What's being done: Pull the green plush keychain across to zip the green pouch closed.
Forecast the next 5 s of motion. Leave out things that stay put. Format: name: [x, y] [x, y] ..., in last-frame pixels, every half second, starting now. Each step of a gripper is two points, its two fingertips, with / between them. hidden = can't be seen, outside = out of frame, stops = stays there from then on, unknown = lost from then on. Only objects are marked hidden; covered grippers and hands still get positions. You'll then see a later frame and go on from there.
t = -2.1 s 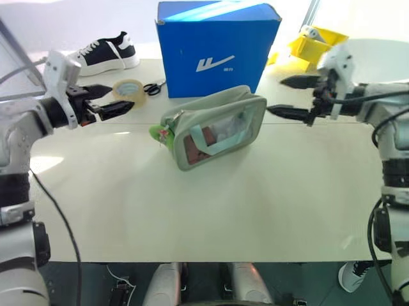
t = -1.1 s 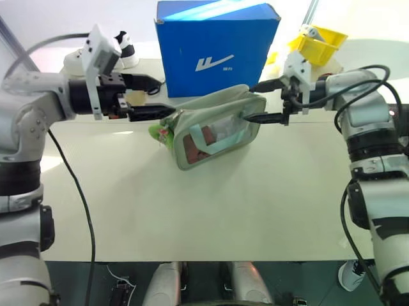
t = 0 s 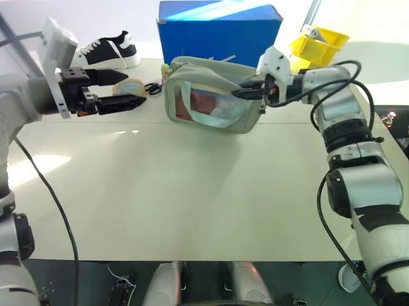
green zippered pouch: [213, 95] [207, 120] [205, 118] [203, 116] [203, 117] [204, 118] [204, 118] [203, 118] [203, 119] stops
green plush keychain: [166, 72] [151, 118] [152, 110] [150, 105] [150, 104] [151, 103] [149, 103] [144, 99] [137, 92] [190, 85] [191, 85]
left gripper: [128, 76]/[147, 98] [129, 78]/[147, 101] [128, 80]/[147, 102] [125, 81]/[144, 103] [129, 93]/[148, 110] [135, 107]/[152, 113] [142, 112]/[156, 113] [144, 105]/[153, 107] [140, 92]/[143, 95] [189, 87]/[192, 91] [174, 80]/[188, 103]
right gripper: [238, 86]/[231, 94] [232, 103]/[226, 110] [229, 100]/[222, 115] [239, 96]/[234, 117] [247, 101]/[243, 113] [247, 107]/[243, 113] [247, 108]/[243, 114] [246, 108]/[242, 115] [245, 108]/[242, 114] stops

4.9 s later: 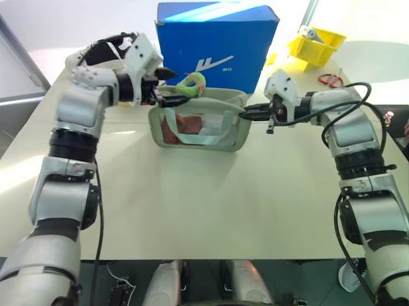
left gripper: [179, 75]/[191, 98] [157, 103]/[174, 124] [166, 108]/[168, 111] [166, 108]/[168, 111] [167, 109]/[170, 112] stops
right gripper: [243, 108]/[238, 115] [243, 108]/[239, 115] [243, 108]/[237, 118] [200, 34]/[187, 61] [202, 63]/[190, 90] [203, 63]/[190, 88] [192, 62]/[185, 87] [176, 61]/[177, 85] [173, 71]/[176, 83] [189, 80]/[185, 86] [178, 81]/[174, 87]

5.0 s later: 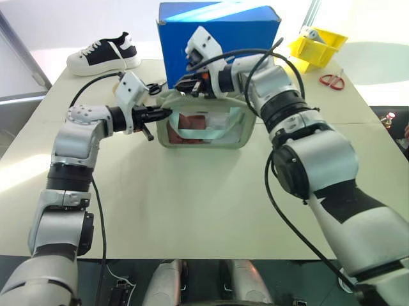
green zippered pouch: [205, 117] [205, 117] [205, 117] [206, 114] [207, 110] [216, 104] [205, 112] [205, 112] [202, 114] [200, 115] [207, 113]
green plush keychain: [186, 90] [185, 89] [183, 90] [199, 83] [227, 71] [257, 63] hidden hidden hidden [252, 115] [270, 105]
left gripper: [170, 110]/[173, 112] [169, 110]/[172, 112] [169, 109]/[172, 112] [171, 108]/[173, 111] [173, 107]/[176, 110] [179, 106]/[181, 109] [170, 109]/[173, 112] [171, 109]/[173, 112] [169, 109]/[171, 112] [168, 108]/[171, 111] [172, 109]/[174, 112]
right gripper: [178, 81]/[174, 87] [187, 70]/[173, 94] [181, 82]/[175, 92] [201, 77]/[198, 83] [237, 65]/[235, 69] [281, 45]/[273, 70] [288, 70]/[279, 94] [274, 82]/[254, 105] [256, 93]/[247, 115] [251, 108]/[247, 115] [268, 99]/[265, 104]

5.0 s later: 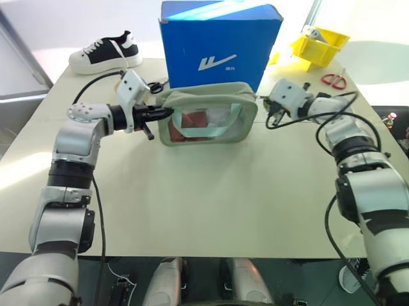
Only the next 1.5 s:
green plush keychain: [270, 105] [268, 115] [264, 125] [261, 133]
right gripper: [268, 99]/[265, 104] [267, 109]/[264, 115] [262, 118]/[258, 125] [265, 108]/[256, 126]

